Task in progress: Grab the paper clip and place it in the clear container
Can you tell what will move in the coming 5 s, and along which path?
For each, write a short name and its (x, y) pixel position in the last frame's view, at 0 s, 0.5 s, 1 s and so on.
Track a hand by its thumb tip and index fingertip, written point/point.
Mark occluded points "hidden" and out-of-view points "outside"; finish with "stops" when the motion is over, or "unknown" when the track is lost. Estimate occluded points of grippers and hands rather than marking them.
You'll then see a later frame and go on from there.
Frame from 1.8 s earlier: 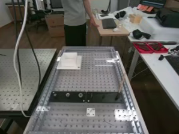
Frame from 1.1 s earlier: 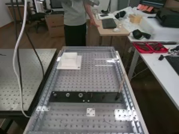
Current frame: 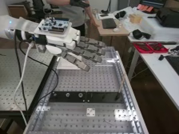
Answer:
five-fingered robot hand: (83, 52)/(105, 45) (85, 80)/(104, 74) (87, 103)/(100, 98) (90, 107)/(100, 103) (92, 110)/(102, 107) (91, 110)/(102, 108) (92, 111)/(102, 108) (91, 112)/(102, 109) (91, 112)/(100, 110) (90, 112)/(96, 111) (91, 101)/(95, 100)
human hand in black glove on the left: (84, 3)/(89, 5) (87, 11)/(92, 13) (90, 17)/(95, 21) (92, 20)/(98, 24) (93, 23)/(98, 26) (93, 24)/(98, 28) (93, 25)/(98, 29) (93, 26)/(98, 30) (93, 26)/(98, 30) (93, 27)/(96, 30) (92, 21)/(95, 23)

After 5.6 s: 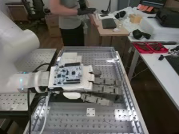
five-fingered robot hand: (93, 79)/(97, 77) (91, 35)/(95, 33) (99, 27)/(102, 25) (102, 42)/(106, 41) (103, 54)/(108, 54) (103, 52)/(110, 50) (102, 43)/(112, 38) (101, 34)/(115, 27) (96, 25)/(113, 20) (93, 22)/(112, 19) (91, 22)/(111, 19)
human hand in black glove on the left: (92, 9)/(95, 9) outside (94, 4)/(97, 4) (95, 9)/(98, 10) (96, 13)/(99, 14) outside outside outside outside outside outside
bare human hand on the right: (91, 27)/(98, 26) (91, 27)/(98, 26) (91, 27)/(98, 26) (90, 26)/(98, 26) (90, 25)/(98, 26) (93, 25)/(101, 25) (96, 25)/(105, 23) (100, 25)/(109, 22) (94, 19)/(102, 18) (92, 19)/(98, 18) outside

